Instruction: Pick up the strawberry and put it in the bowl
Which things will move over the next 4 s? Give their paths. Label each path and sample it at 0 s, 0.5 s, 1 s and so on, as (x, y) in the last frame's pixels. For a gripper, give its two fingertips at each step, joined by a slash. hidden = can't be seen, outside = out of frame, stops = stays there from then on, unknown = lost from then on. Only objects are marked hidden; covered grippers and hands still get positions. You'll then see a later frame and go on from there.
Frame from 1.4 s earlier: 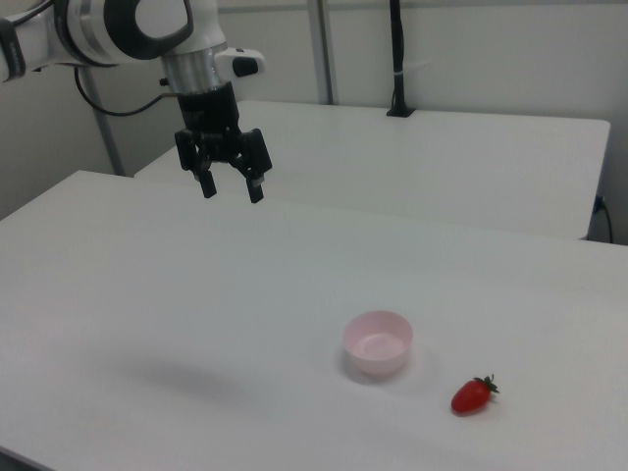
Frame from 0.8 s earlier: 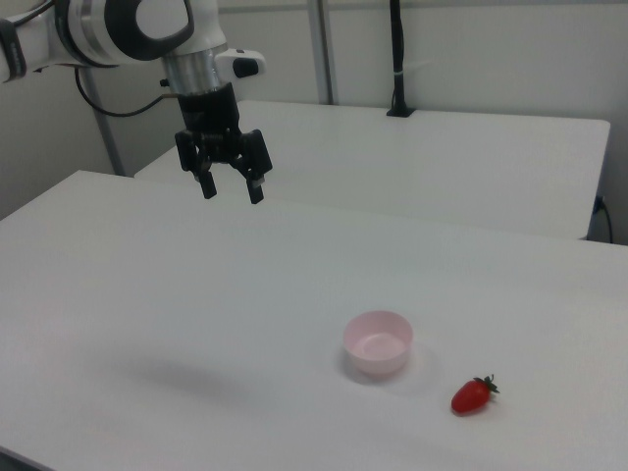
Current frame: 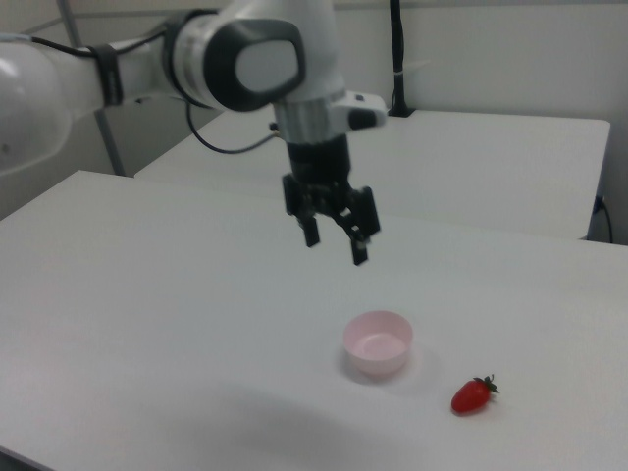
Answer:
red strawberry: (474, 395) (474, 395) (473, 395) (471, 394) (468, 391) (457, 365) (433, 354) (404, 350) (374, 346)
gripper: (359, 260)/(316, 245) (447, 321)/(404, 292) (504, 378)/(465, 348) (495, 404)/(458, 374) (489, 403)/(466, 385) (482, 389)/(462, 375) (427, 320)/(409, 307) (397, 323)/(372, 306) (324, 244)/(286, 231)

